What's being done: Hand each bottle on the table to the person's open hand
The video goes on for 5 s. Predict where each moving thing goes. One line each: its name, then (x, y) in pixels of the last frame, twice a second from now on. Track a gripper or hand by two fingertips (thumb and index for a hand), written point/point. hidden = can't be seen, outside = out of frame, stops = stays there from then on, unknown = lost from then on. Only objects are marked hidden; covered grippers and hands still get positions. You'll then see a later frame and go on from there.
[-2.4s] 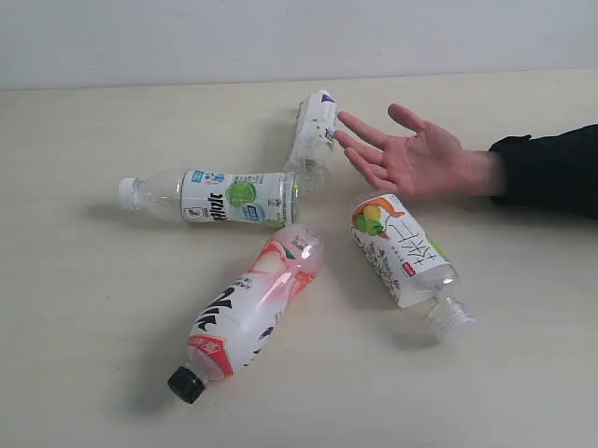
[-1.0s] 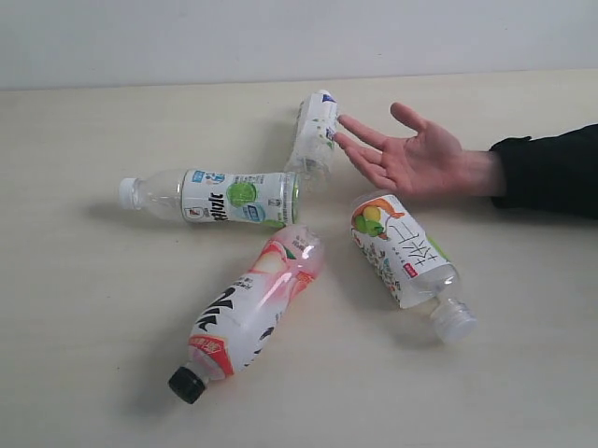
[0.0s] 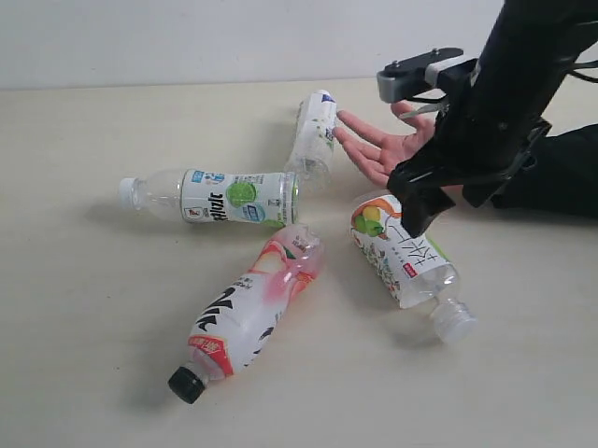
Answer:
clear bottle with orange fruit label: (407, 259) (414, 260) (439, 237) (448, 134) (404, 153) (414, 162) (414, 169) (416, 163) (418, 145) hidden hidden
person's hand: (393, 106)/(339, 114) (393, 106)/(339, 115) (393, 109)/(338, 119) (393, 113)/(334, 127) (411, 123)/(335, 144) (416, 127)/(338, 142) (420, 130)/(341, 147) (425, 124)/(349, 144) (435, 111)/(369, 138) outside outside
robot's right gripper: (414, 229)/(472, 202) (378, 265)/(434, 235) (399, 272)/(443, 248) (407, 145)/(461, 127) (372, 161)/(421, 153) (382, 173)/(430, 164) (382, 183)/(432, 172) (379, 167)/(445, 150) (429, 49)/(440, 46) outside outside

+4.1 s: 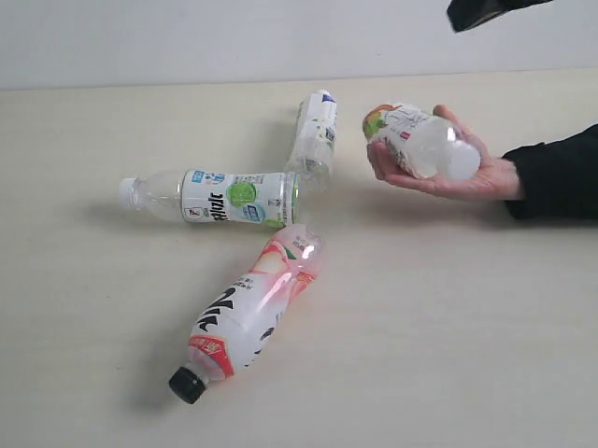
person's hand: (437, 108)/(373, 136) outside outside outside outside (399, 113)/(338, 141) stops
robot's right gripper: (458, 19)/(460, 19) outside outside outside outside outside outside outside (550, 135)/(556, 131) (371, 184)/(377, 137) (330, 233)/(297, 162)

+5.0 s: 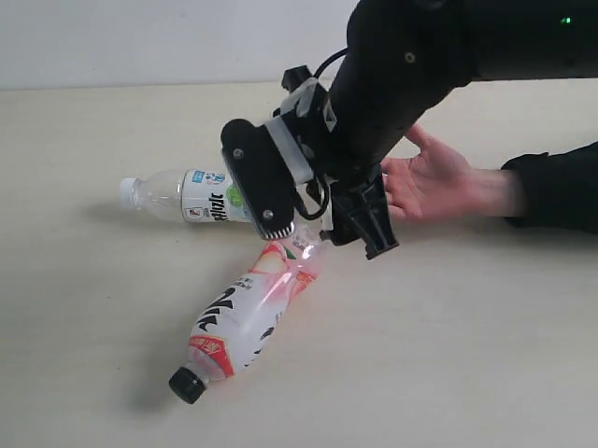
pink bottle with black cap: (251, 309) (275, 282) (299, 256) (323, 230) (412, 150) (418, 164) (414, 169) (416, 169) hidden hidden hidden
person's hand: (399, 118)/(338, 143) (399, 118)/(338, 143) (400, 119)/(338, 143) (400, 119)/(338, 144) (401, 121)/(338, 145) (411, 126)/(339, 145) (419, 129)/(340, 143) (420, 129)/(342, 142) outside outside outside
robot's right gripper: (330, 233)/(297, 162) (312, 284)/(263, 227) (291, 322)/(256, 285) (329, 273)/(334, 217) (417, 162)/(458, 144) (393, 186)/(433, 173) (389, 188)/(429, 176) (380, 180)/(444, 159) (448, 75)/(481, 63) outside outside

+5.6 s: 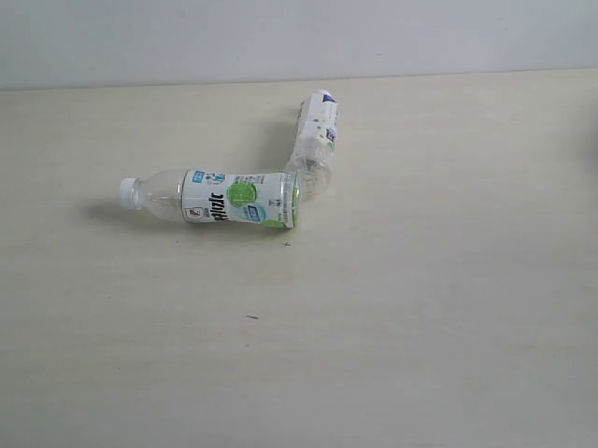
person's hand: outside outside outside outside outside outside (440, 59)/(381, 87) (387, 121)/(326, 162) (380, 136)/(320, 180) (376, 145)/(317, 191) (376, 145)/(317, 193)
robot's right gripper: outside outside outside outside outside outside outside (521, 124)/(521, 123) (325, 128)/(337, 104) (283, 150)/(295, 98) (234, 213)/(235, 154)

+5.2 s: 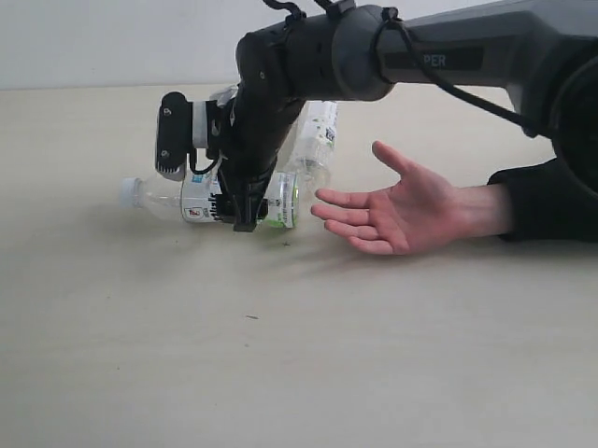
clear bottle with lime label: (215, 197) (214, 206) (174, 78) (427, 44) (422, 117) (415, 176) (404, 177) (401, 174) (402, 172) hidden hidden
person's hand: (376, 145)/(317, 193) (376, 142)/(317, 189) (375, 138)/(318, 187) (392, 111)/(321, 146) (395, 114)/(323, 147) (398, 115)/(326, 149) (401, 115)/(331, 147) (411, 125)/(340, 139) (483, 85)/(444, 96) outside outside
robot's right gripper: (232, 220)/(234, 162) (236, 237)/(238, 193) (186, 116)/(213, 74) (376, 58)/(427, 42) (378, 153)/(428, 144) (381, 191)/(430, 183) (368, 201)/(420, 193) (361, 166)/(434, 156) (500, 94)/(508, 91) outside outside

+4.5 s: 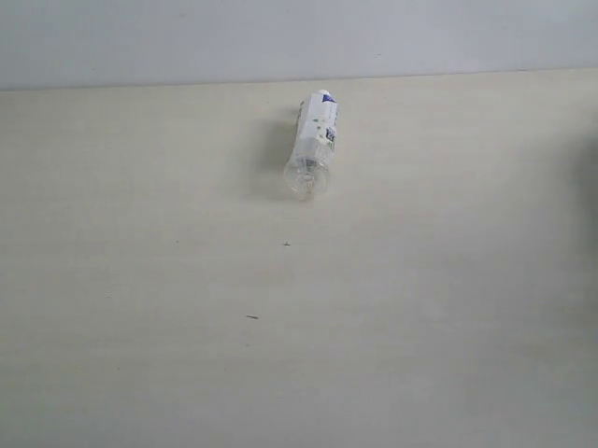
person's hand: outside outside outside outside outside outside outside outside outside (423, 70)/(361, 94) (391, 101)/(324, 145)

